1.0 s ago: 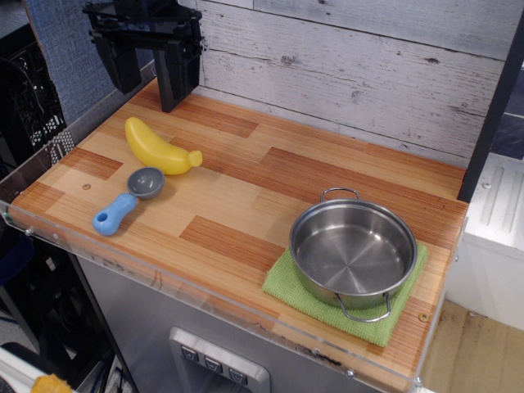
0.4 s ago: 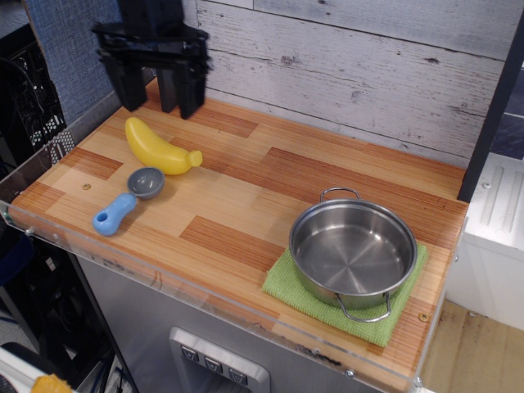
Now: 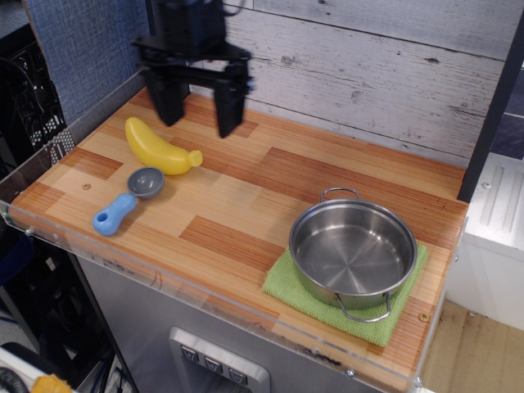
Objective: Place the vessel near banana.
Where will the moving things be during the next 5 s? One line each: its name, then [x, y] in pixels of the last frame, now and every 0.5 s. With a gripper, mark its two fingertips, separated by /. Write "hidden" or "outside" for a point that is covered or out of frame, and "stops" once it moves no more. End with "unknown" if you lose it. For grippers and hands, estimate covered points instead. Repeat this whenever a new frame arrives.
steel pot: [352, 255] [352, 255] [352, 255] [350, 259] [349, 263] [344, 271] [339, 267] [339, 267] [339, 267] [342, 259] [322, 217]
green cloth: [347, 277] [347, 277] [347, 277] [347, 280] [347, 283] [344, 283] [337, 278] stops
black robot gripper: [171, 124]/[226, 136] [246, 152]/[300, 176] [273, 179]/[325, 212] [276, 214]/[313, 238] [278, 250]/[300, 263] [277, 258]/[294, 269] [271, 248]/[296, 260] [264, 246]/[315, 267] [279, 234]/[321, 253] [285, 229]/[301, 236] [267, 192]/[280, 199]

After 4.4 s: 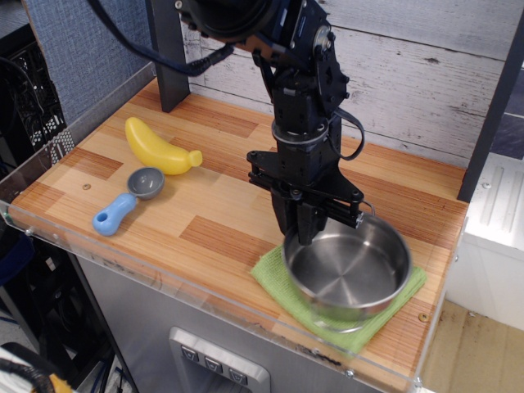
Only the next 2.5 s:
steel pot: [346, 267] [326, 225] [306, 184] [278, 157] [263, 157] [259, 159]
black robot gripper: [289, 237]/[305, 244] [271, 200]/[284, 206] [253, 163]/[264, 168] [227, 144]/[237, 148] [211, 148]/[227, 150] [185, 111]/[228, 116]

